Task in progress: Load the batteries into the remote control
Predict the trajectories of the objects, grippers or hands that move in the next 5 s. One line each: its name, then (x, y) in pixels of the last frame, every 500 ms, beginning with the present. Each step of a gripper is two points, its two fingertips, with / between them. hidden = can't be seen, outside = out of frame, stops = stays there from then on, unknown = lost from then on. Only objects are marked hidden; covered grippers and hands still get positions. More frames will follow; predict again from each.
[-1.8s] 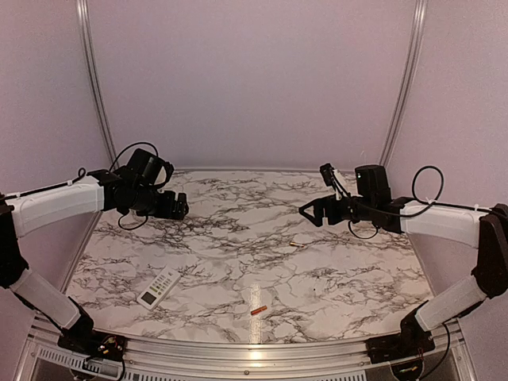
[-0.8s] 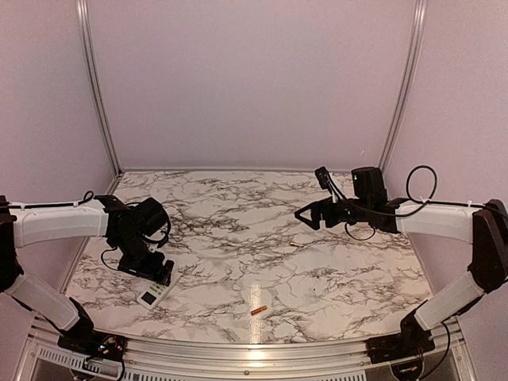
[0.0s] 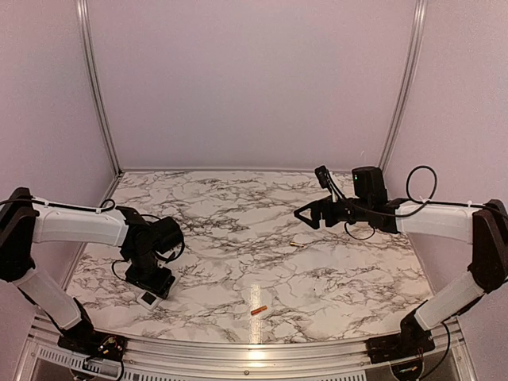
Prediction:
white remote control: (159, 287) (159, 288) (180, 280) (196, 270) (213, 261) (222, 258) (237, 249) hidden hidden hidden hidden
robot's left gripper: (144, 287)/(166, 297) (147, 290)/(163, 299) (168, 279)/(184, 290) (202, 255)/(221, 271) (196, 260)/(212, 276) (202, 258)/(213, 270) (218, 253)/(229, 262) (222, 261)/(232, 265) (223, 271)/(233, 274) (224, 280)/(235, 284) (224, 277)/(239, 281)
robot's right gripper: (295, 213)/(313, 206) (296, 212)/(314, 205) (297, 212)/(314, 204) (299, 209)/(317, 201) (298, 211)/(315, 199) (288, 223)/(304, 202) (268, 250)/(280, 214) (259, 280)/(261, 247) (250, 277)/(249, 256) (247, 278)/(246, 268) (248, 280)/(247, 274)

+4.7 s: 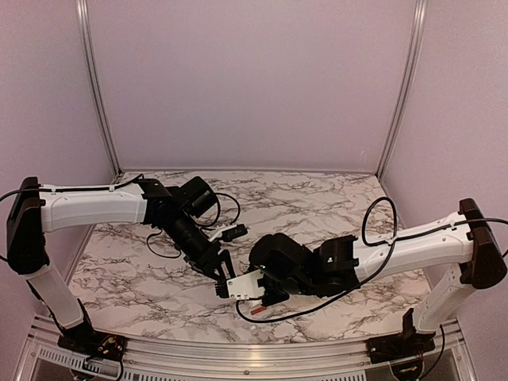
white remote control: hidden hidden hidden (282, 153) (264, 160) (259, 165) (258, 179) (258, 214) (254, 247) (253, 261) (255, 262)
white battery cover: hidden hidden hidden (275, 181) (256, 192) (251, 198) (247, 210) (238, 238) (232, 265) (229, 276) (230, 277)
robot's left gripper: (225, 281)/(235, 284) (223, 245)/(239, 249) (166, 167)/(185, 166) (206, 186)/(217, 194) (234, 179)/(235, 192) (248, 181)/(246, 188) (247, 194)/(246, 198) (242, 231)/(241, 235) (238, 254)/(237, 258) (236, 264)/(234, 268) (236, 265)/(234, 269)
robot's right gripper: (248, 281)/(247, 275) (253, 271)/(252, 265) (272, 185)/(277, 180) (277, 153)/(281, 151) (259, 163)/(261, 161) (254, 168)/(256, 165) (252, 185)/(259, 170) (270, 223)/(271, 200) (259, 245)/(260, 237) (257, 256)/(256, 250) (257, 257)/(257, 252)

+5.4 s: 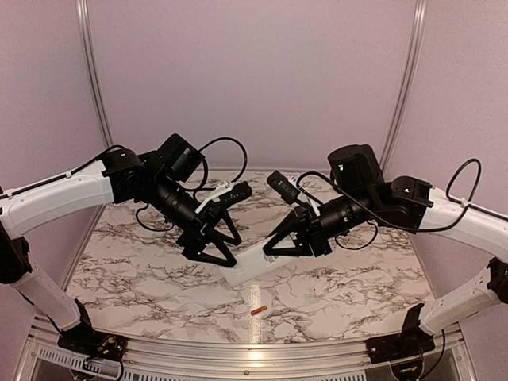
white remote control: (258, 260) (285, 208) (282, 200) (280, 198) (280, 199) (281, 199) (283, 200) (284, 201) stops
white battery cover: (233, 275) (259, 208) (256, 197) (254, 194) (253, 195) (253, 195) (254, 196) (255, 198) stops
robot's left gripper: (239, 242)/(234, 263) (220, 190)/(231, 201) (242, 197)/(251, 198) (254, 196)/(261, 195) (259, 196)/(261, 196) (257, 196)/(258, 195) (255, 198)/(258, 197) (252, 199)/(254, 199) (251, 200)/(253, 200) stops
robot's right gripper: (265, 249)/(265, 246) (295, 200)/(296, 199) (293, 192)/(293, 192) (289, 191)/(290, 191) (290, 190)/(290, 191) (291, 191)/(291, 191) (292, 192)/(292, 193) (293, 195)/(293, 195) stops

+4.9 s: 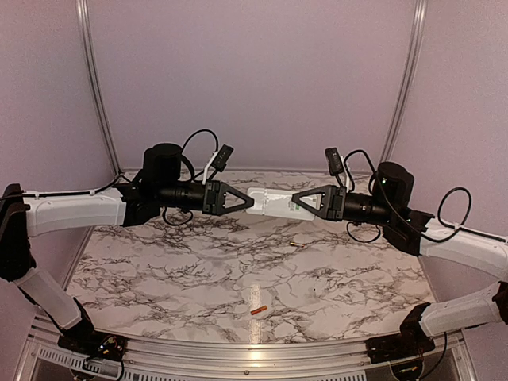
white remote control: (284, 204) (286, 202) (286, 202) (286, 203) (288, 204) (294, 203) (305, 205) (313, 210) (309, 224) (294, 243) (287, 252)
white battery cover: (256, 201) (258, 198) (259, 198) (259, 201) (258, 201) (253, 197) (239, 212) (226, 236) (222, 243) hidden hidden
robot's left gripper: (250, 201)/(251, 201) (248, 200)/(250, 200) (246, 197)/(249, 197) (252, 195)/(253, 195) (253, 196)/(253, 196) (247, 189)/(247, 189) (224, 202)/(224, 202) (218, 247)/(218, 247) (207, 229)/(218, 226) (244, 216)/(247, 230) (261, 256)/(262, 263)
robot's right gripper: (294, 196)/(295, 197) (295, 195)/(296, 195) (296, 194)/(297, 195) (295, 195)/(295, 196) (296, 197)/(296, 198) (302, 195)/(302, 196) (322, 193)/(322, 194) (322, 204)/(323, 205) (321, 215)/(322, 216) (303, 236)/(302, 236) (291, 243)/(290, 242)

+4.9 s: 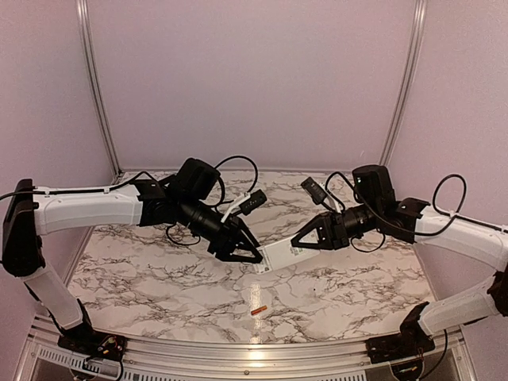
white remote control: (287, 252) (287, 251) (284, 227) (278, 200) (278, 198) (278, 196) (286, 202) (299, 214) (312, 227) (339, 224) (353, 223)
robot's left gripper: (259, 249)/(261, 260) (265, 257)/(265, 259) (267, 238)/(267, 239) (264, 216)/(264, 216) (263, 202)/(263, 202) (266, 207)/(266, 207) (269, 215)/(269, 213) (229, 190)/(246, 196) (219, 237)/(236, 254) (265, 229)/(277, 250) (288, 233)/(294, 251)
robot's right gripper: (292, 243)/(291, 242) (291, 242)/(289, 240) (300, 222)/(297, 220) (294, 203)/(292, 204) (283, 190)/(282, 193) (278, 184)/(277, 187) (275, 188)/(275, 189) (298, 196)/(298, 196) (309, 221)/(310, 222) (341, 212)/(343, 213) (352, 215)/(353, 217)

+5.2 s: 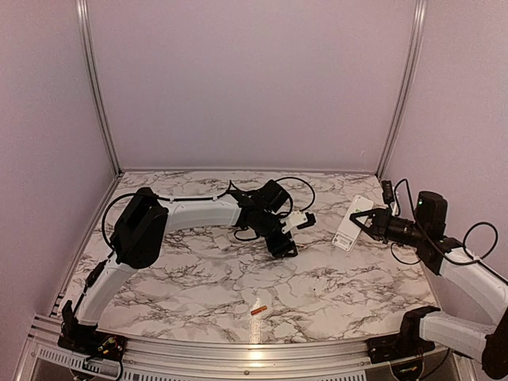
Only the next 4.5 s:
white remote control: (352, 223) (351, 225) (351, 226) (351, 226) (346, 227) (337, 231) (331, 231) (312, 247) (288, 255) (283, 252)
small orange and gold battery: (296, 244) (296, 245) (296, 246) hidden (240, 270) (228, 276) (223, 275) (243, 252) (279, 266) (288, 270)
robot's left gripper: (288, 238)/(294, 254) (295, 229)/(302, 245) (295, 240)/(299, 249) (290, 248)/(290, 250) (239, 270)/(240, 272) (224, 277)/(226, 280) (217, 278)/(218, 280) (239, 255)/(240, 258) (274, 268)/(275, 271) (282, 274)/(282, 277)
robot's right gripper: (351, 216)/(352, 218) (350, 218)/(351, 220) (350, 219)/(351, 220) (350, 219)/(351, 220) (344, 221)/(344, 222) (334, 224)/(334, 225) (328, 225)/(329, 226) (308, 241)/(309, 242) (282, 248)/(283, 250) (278, 244)/(279, 246)

